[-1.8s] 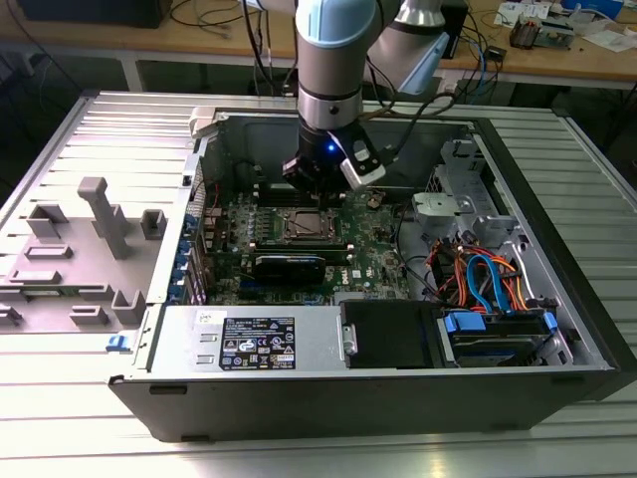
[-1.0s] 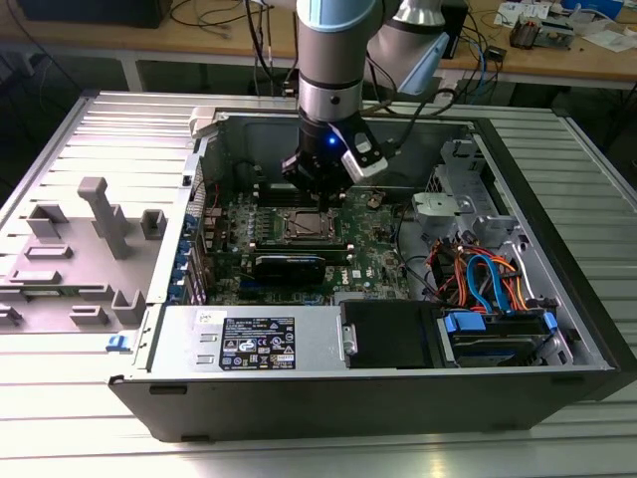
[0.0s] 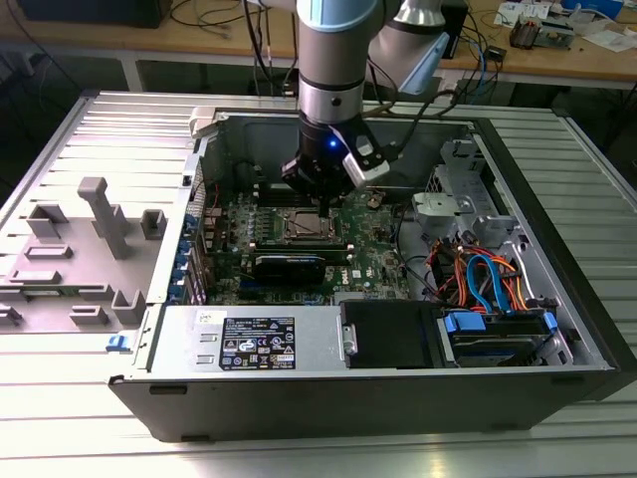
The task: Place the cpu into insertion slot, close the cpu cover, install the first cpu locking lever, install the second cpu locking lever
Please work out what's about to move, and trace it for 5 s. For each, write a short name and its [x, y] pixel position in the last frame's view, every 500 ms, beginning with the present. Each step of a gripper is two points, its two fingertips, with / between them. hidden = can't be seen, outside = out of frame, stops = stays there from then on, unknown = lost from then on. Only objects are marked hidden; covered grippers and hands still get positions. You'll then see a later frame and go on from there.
gripper: [323, 212]/[323, 212] [324, 221]/[323, 221] [316, 231]/[316, 231] [307, 233]/[307, 233] stops

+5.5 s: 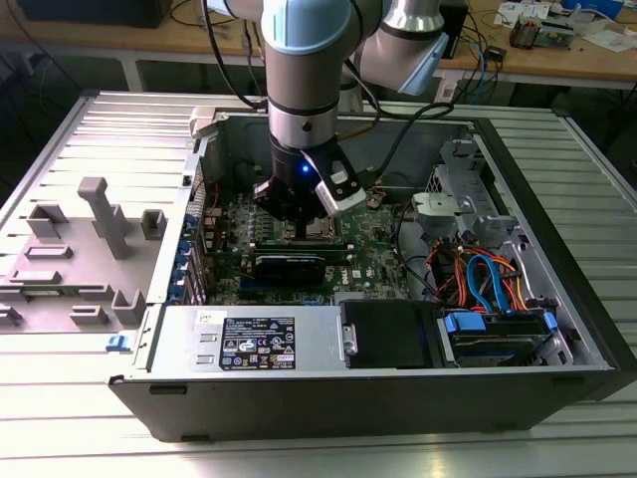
gripper: [301, 233]/[300, 233] [292, 234]/[292, 234] [290, 234]/[289, 234] [290, 234]/[289, 234] [290, 234]/[289, 234] [290, 235]/[289, 235] [290, 236]/[289, 236] [288, 236]/[287, 236] stops

